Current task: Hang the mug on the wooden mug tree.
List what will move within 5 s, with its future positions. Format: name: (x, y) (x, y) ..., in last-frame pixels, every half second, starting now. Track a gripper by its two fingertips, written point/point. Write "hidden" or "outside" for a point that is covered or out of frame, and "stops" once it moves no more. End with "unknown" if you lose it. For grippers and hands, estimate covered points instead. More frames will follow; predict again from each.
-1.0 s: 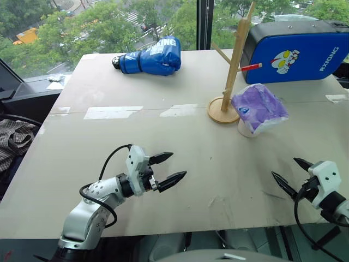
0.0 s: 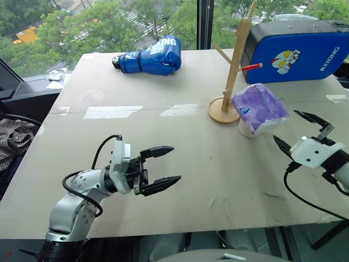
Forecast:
purple tissue pack: (260, 108) (262, 103) (267, 99) (333, 111) (325, 128) stops
pale pink mug: (255, 118) (255, 118) (255, 118) (255, 118) (255, 118) (256, 118) (258, 118) (258, 111) (257, 82) (237, 79) (233, 82)
left gripper: (174, 148)/(182, 176) (172, 148)/(181, 175) (174, 145)/(183, 172) (182, 133)/(189, 165) (186, 133)/(193, 163) (179, 135)/(188, 163) (173, 137)/(182, 163) (167, 138)/(178, 163) (162, 137)/(173, 161) (159, 136)/(173, 159) (157, 132)/(172, 153)
right gripper: (293, 110)/(273, 135) (282, 110)/(270, 123) (282, 109)/(275, 115) (335, 115)/(329, 121) (332, 129)/(308, 147) (309, 123)/(292, 136) (286, 117)/(277, 125) (271, 106)/(267, 112) (270, 75)/(266, 83) (253, 68)/(250, 76) (279, 95)/(266, 108)

